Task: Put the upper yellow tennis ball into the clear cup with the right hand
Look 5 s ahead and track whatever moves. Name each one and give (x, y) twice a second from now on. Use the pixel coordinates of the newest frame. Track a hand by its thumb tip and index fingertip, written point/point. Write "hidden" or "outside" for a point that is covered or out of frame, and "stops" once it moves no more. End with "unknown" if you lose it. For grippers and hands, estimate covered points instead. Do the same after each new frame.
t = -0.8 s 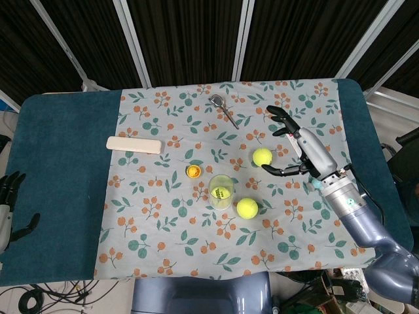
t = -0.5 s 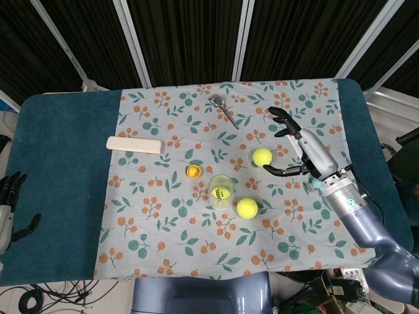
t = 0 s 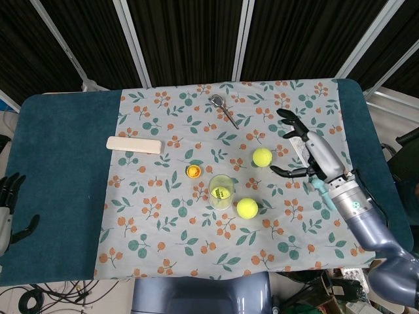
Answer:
yellow tennis ball: (262, 157) (262, 157) (262, 157) (262, 157) (262, 157) (260, 162) (259, 162) (254, 161) (220, 178) (211, 184) (227, 190)
right robot hand: (270, 167)/(277, 111) (281, 160)/(283, 112) (287, 159)/(284, 118) (277, 170)/(271, 134) (267, 173)/(260, 138) (261, 175)/(255, 148) (259, 173)/(254, 151) (253, 174)/(247, 149) (223, 191)/(212, 166) (215, 198)/(203, 173) (219, 201)/(201, 162)

